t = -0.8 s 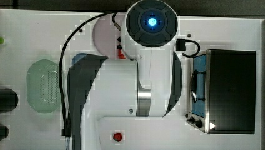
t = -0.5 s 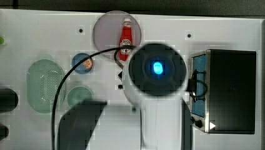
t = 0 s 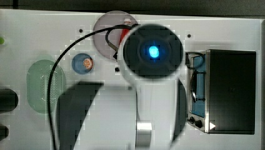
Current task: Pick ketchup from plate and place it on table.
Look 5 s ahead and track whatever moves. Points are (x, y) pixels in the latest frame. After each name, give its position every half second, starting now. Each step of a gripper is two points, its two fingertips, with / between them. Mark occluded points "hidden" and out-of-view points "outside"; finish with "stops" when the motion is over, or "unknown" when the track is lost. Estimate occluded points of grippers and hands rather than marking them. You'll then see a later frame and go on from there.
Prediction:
gripper: (149, 79)/(126, 62) (142, 72)/(123, 64) (135, 64)/(115, 60) (134, 53)/(116, 51) (134, 52)/(117, 51) (135, 50)/(118, 49) (131, 46)/(119, 46) (132, 49)/(120, 49) (135, 43)/(120, 41) (152, 44)/(135, 40) (155, 74)/(140, 67)

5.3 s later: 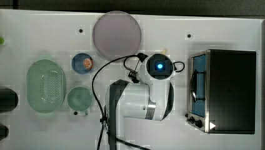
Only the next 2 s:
gripper: (151, 85)/(137, 80) (148, 90)/(136, 85) (149, 92)/(133, 85) (149, 79)/(131, 71) (151, 66)/(132, 53)

